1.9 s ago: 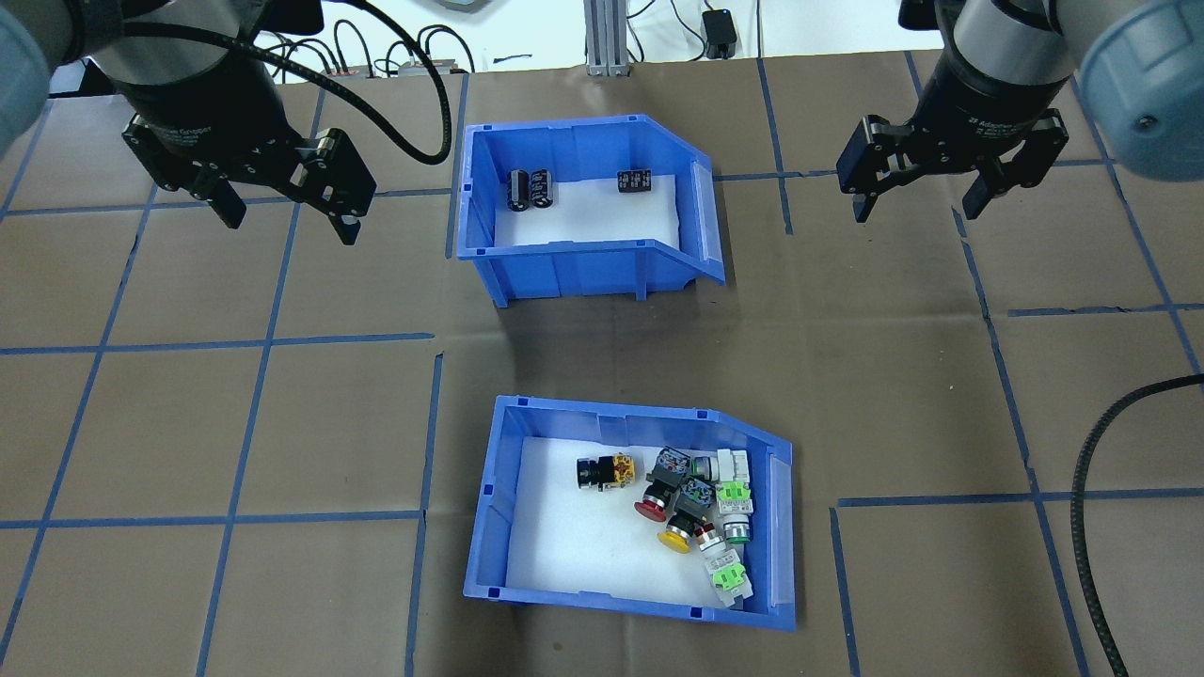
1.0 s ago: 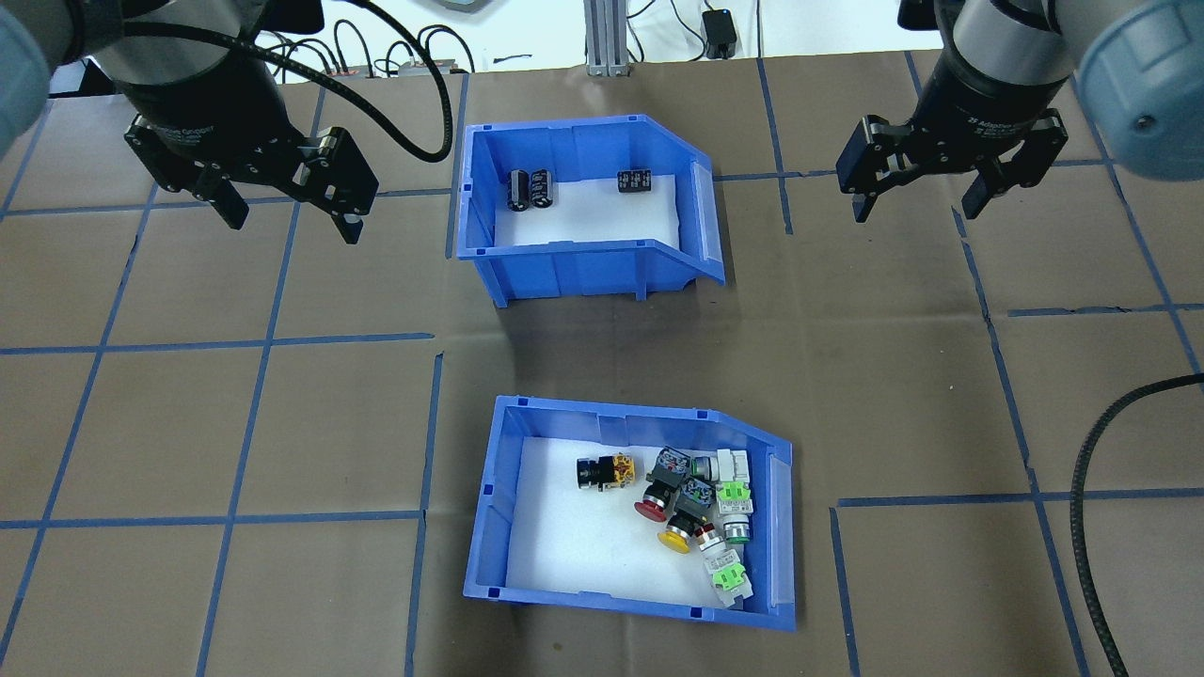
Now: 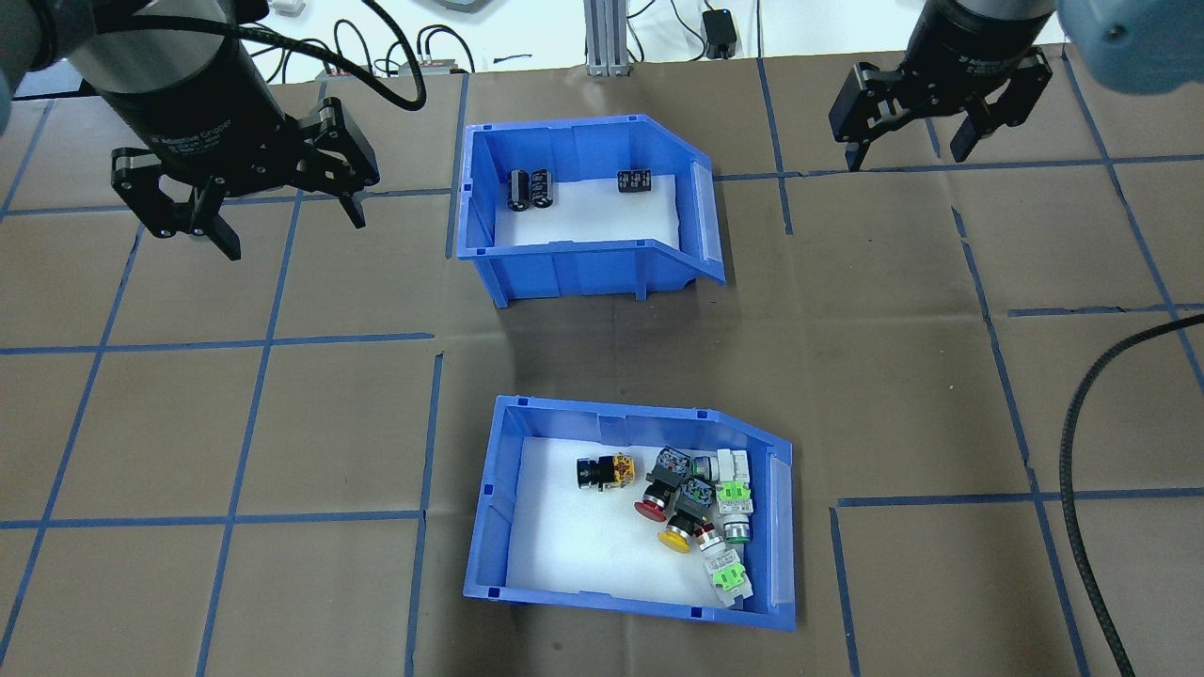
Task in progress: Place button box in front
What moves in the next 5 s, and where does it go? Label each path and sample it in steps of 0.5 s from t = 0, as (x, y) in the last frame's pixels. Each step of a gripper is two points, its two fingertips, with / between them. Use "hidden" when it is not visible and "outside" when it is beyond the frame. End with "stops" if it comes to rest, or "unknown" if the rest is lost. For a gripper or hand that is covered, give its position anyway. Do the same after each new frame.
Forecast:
blue bin with push buttons: (630, 512) (630, 512) (630, 512) (630, 512) (630, 512) (630, 512) (630, 512) (632, 504) (611, 481) (494, 459) (372, 401)
blue bin with black capacitors: (589, 209) (589, 209) (589, 209) (589, 209) (589, 209) (589, 209) (589, 209) (590, 207) (600, 193) (687, 144) (826, 101)
robot's left gripper: (240, 250)/(353, 220) (274, 423)/(349, 330) (380, 592)/(414, 478) (485, 621)/(501, 515) (563, 624)/(570, 526) (582, 640)/(587, 550) (590, 620)/(591, 570) (608, 592)/(608, 592) (604, 578)/(604, 578) (459, 551)/(459, 551) (332, 511)/(332, 511)
robot's right gripper: (853, 162)/(951, 154) (787, 103)/(866, 79) (687, 134)/(737, 87) (583, 202)/(612, 143) (558, 256)/(567, 195) (559, 286)/(565, 226) (561, 289)/(565, 245) (561, 262)/(561, 257) (567, 245)/(567, 243) (644, 189)/(644, 187) (797, 138)/(797, 137)

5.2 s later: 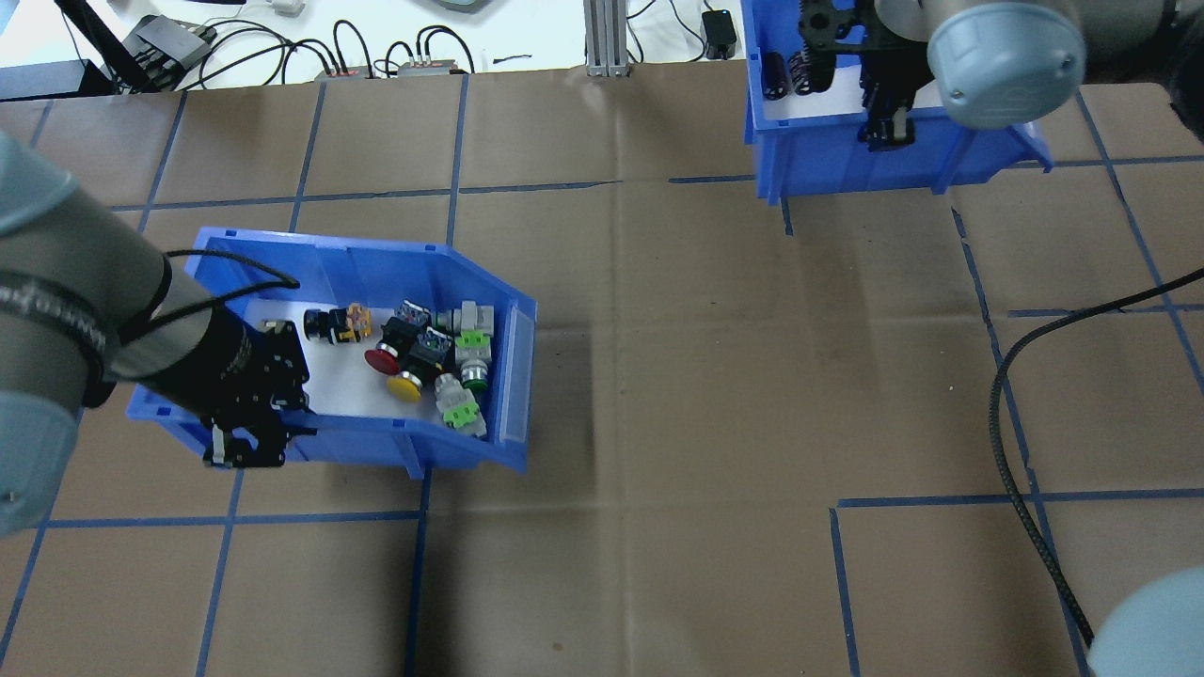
blue bin with push buttons: (342, 352) (396, 232) (482, 147) (563, 148) (610, 165) (606, 188) stops
blue bin with black capacitors: (892, 96) (969, 148) (1023, 207) (1032, 234) (1040, 245) (1038, 250) (1024, 280) (957, 338) (890, 382) (837, 394) (781, 392)
robot's left gripper: (313, 438)/(313, 438) (349, 267)/(349, 267) (466, 189)/(466, 188) (567, 173)/(568, 157) (594, 194)/(597, 134) (581, 181)/(585, 120) (432, 167)/(478, 106) (300, 186)/(396, 162) (291, 242)/(390, 244) (252, 258)/(348, 269) (237, 254)/(335, 264)
robot's right gripper: (862, 139)/(862, 137) (975, 187)/(974, 186) (1030, 268)/(1029, 267) (1043, 305)/(1043, 304) (1047, 308)/(1047, 306) (1045, 312)/(1045, 311) (1032, 346)/(1031, 344) (952, 420)/(951, 418) (882, 457)/(882, 455) (833, 472)/(832, 470) (756, 463)/(756, 461)

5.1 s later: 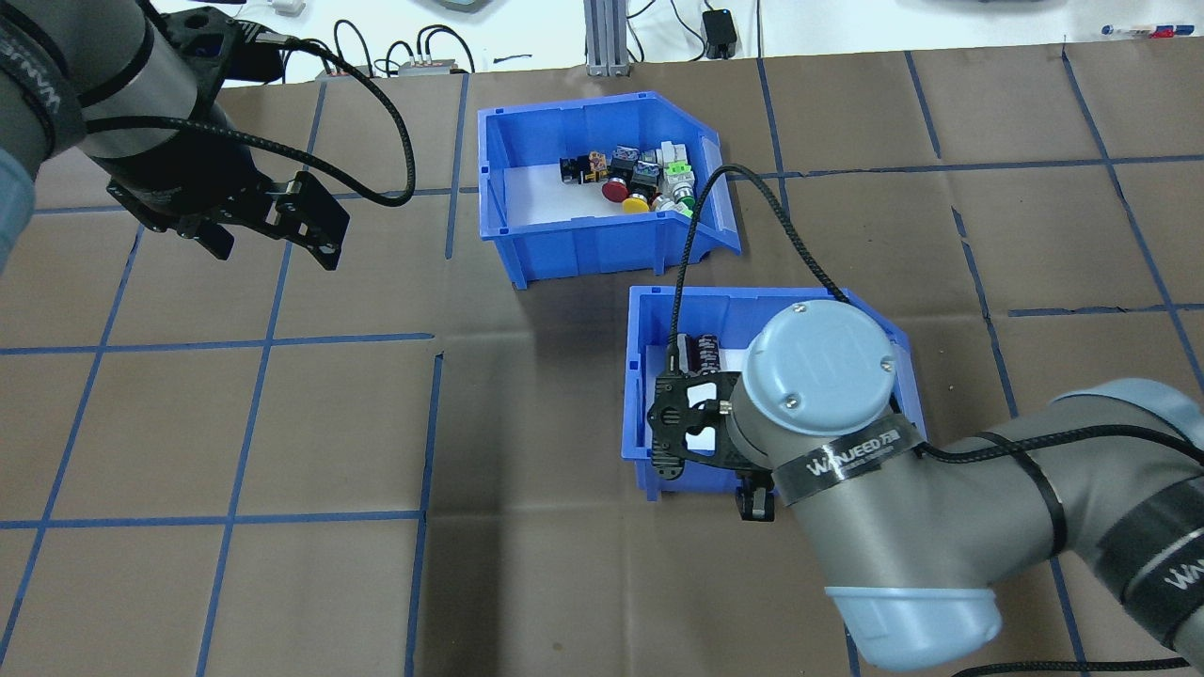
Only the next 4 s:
blue bin with black capacitors: (771, 391) (735, 403) (703, 416) (688, 424) stops
robot's left gripper: (233, 250)/(332, 260) (225, 250)/(326, 260) (224, 267)/(326, 278) stops
robot's right gripper: (745, 463)/(745, 461) (701, 480)/(701, 478) (675, 496)/(675, 494) (664, 534)/(660, 472) (655, 543)/(657, 456) (668, 500)/(677, 411) (748, 385)/(778, 301) (845, 251)/(920, 195) (847, 175)/(944, 163)

